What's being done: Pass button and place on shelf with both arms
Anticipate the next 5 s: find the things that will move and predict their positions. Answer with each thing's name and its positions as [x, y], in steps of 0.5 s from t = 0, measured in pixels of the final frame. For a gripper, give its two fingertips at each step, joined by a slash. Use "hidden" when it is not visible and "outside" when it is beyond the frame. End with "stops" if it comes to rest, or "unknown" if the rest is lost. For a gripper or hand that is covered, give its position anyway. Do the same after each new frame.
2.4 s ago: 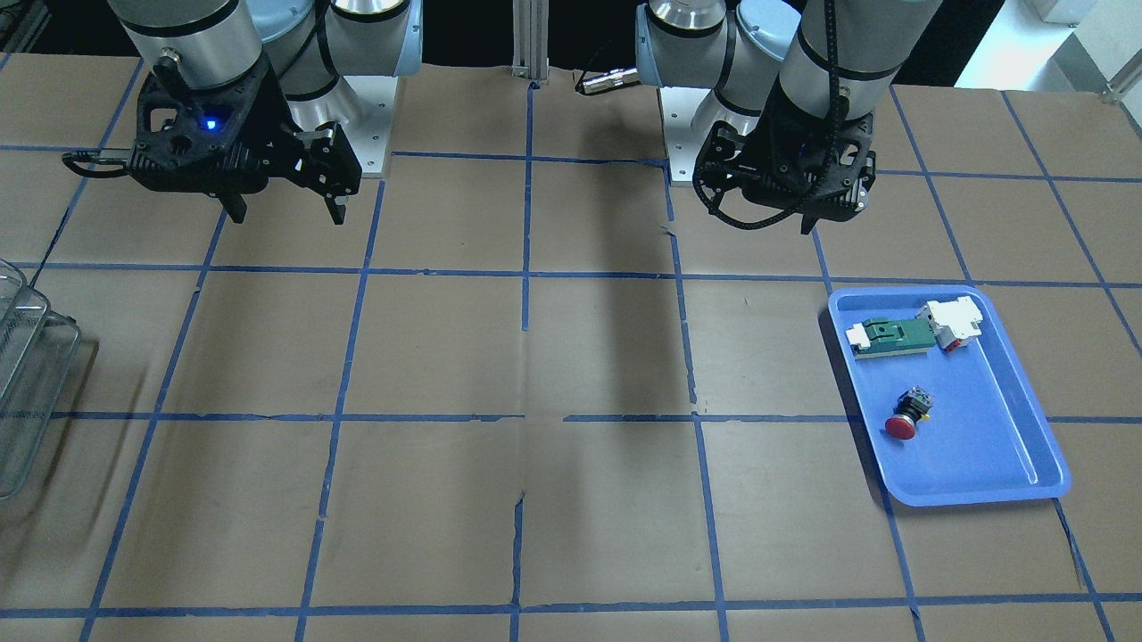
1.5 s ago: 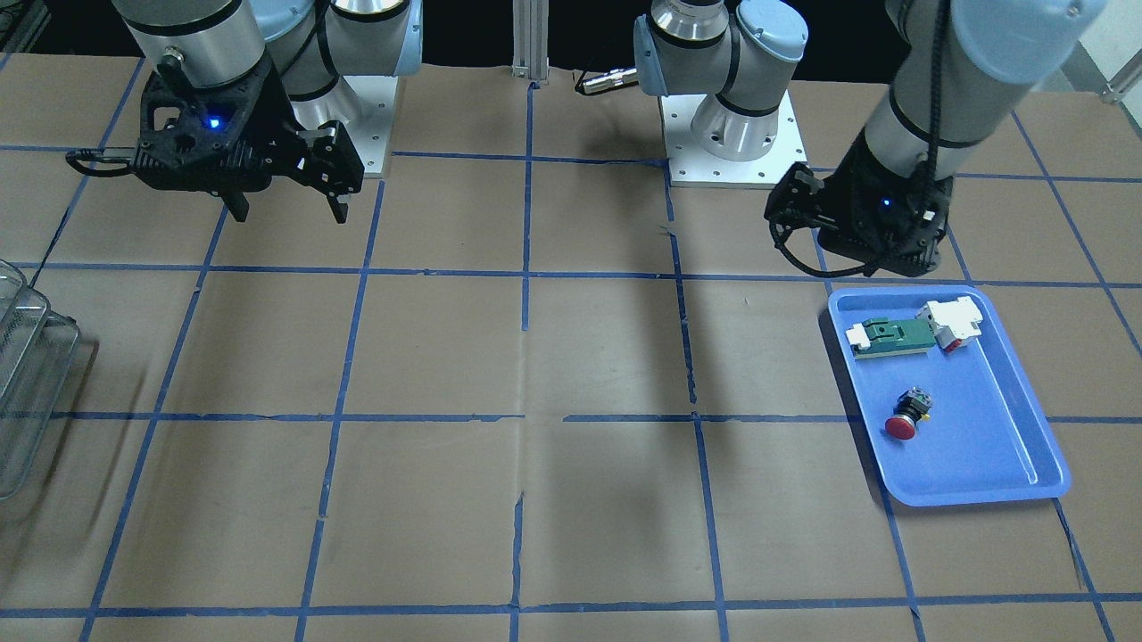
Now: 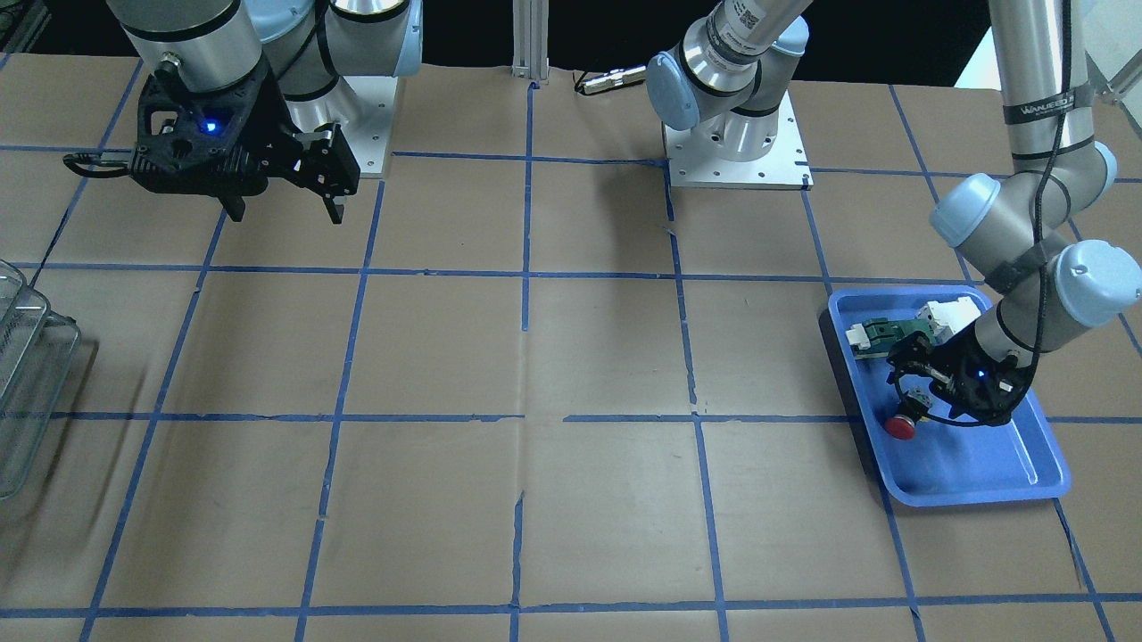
red push button: [908, 414] [908, 414] [862, 412] [791, 408] [676, 388] [533, 342] [424, 285] [361, 242] [329, 214] [323, 205] [316, 196]
robot's left gripper: [946, 412]/[890, 380] [930, 415]/[891, 392] [943, 429]/[918, 411] [871, 428]/[850, 401] [697, 407]/[687, 376] [550, 365]/[547, 332] [445, 308]/[445, 275] [382, 269]/[386, 235] [351, 247]/[357, 213] [340, 241]/[347, 207] [338, 234]/[345, 200]
robot's right gripper: [334, 215]/[242, 212] [339, 214]/[247, 212] [340, 215]/[248, 213] [341, 214]/[248, 213] [349, 198]/[256, 215] [321, 186]/[234, 230] [316, 167]/[253, 238] [290, 169]/[252, 246] [288, 148]/[254, 221] [314, 133]/[285, 206] [318, 133]/[290, 206]

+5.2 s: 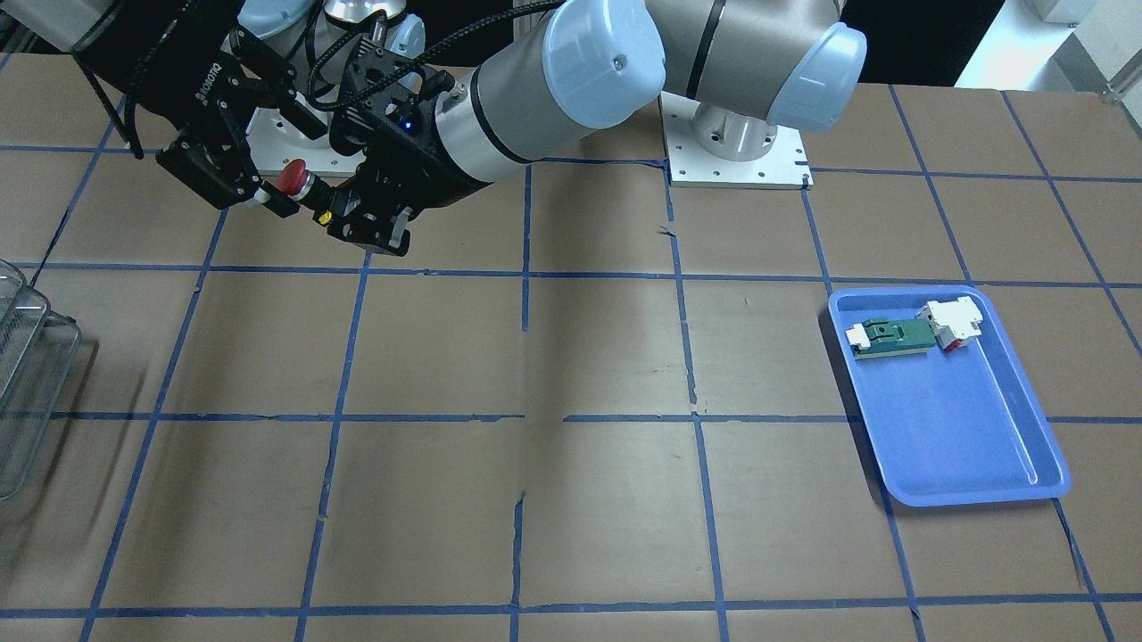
red push button: [314, 193] [313, 187] [311, 182] [309, 181] [287, 196] hidden hidden hidden hidden hidden hidden
robot's left gripper: [338, 230]/[344, 197] [333, 220]/[340, 187] [328, 213]/[335, 180] [333, 219]/[341, 158] [421, 248]/[402, 169] [587, 263]/[530, 203] [715, 259]/[639, 213] [750, 248]/[668, 213] [760, 229]/[673, 216] [761, 218]/[674, 209] [765, 213]/[677, 205]
robot's right gripper: [320, 134]/[293, 206] [324, 150]/[303, 205] [322, 165]/[312, 194] [322, 164]/[312, 192] [305, 174]/[293, 203] [148, 254]/[128, 283] outside outside outside outside outside

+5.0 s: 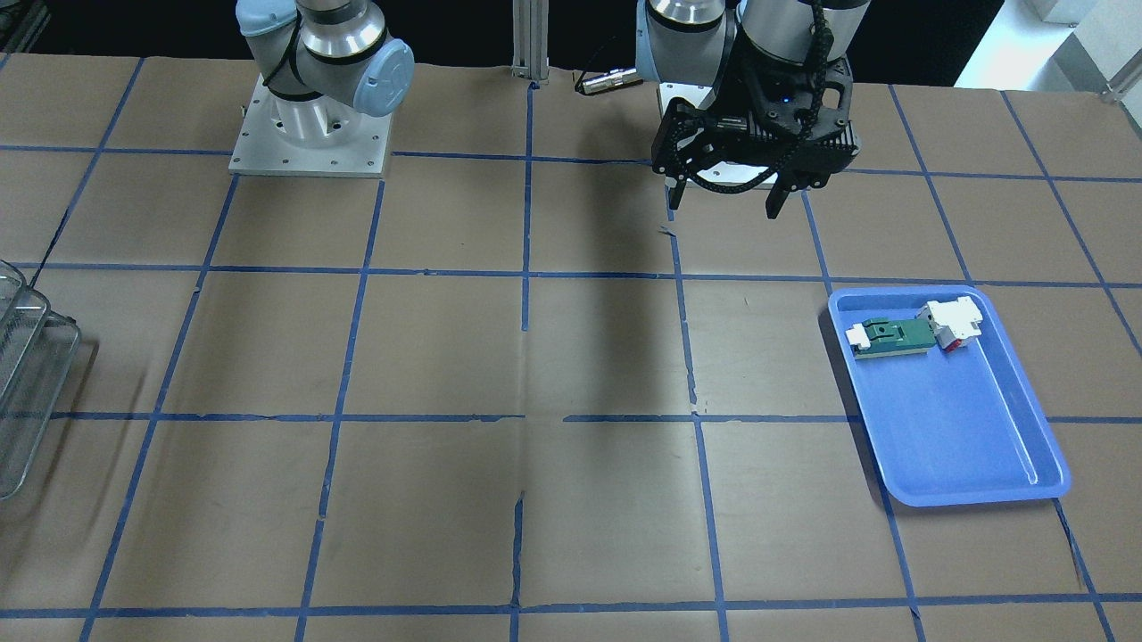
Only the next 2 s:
robot's right gripper: outside [191, 209]/[100, 254] [314, 217]/[215, 241] [318, 232]/[219, 237] [308, 213]/[208, 212]

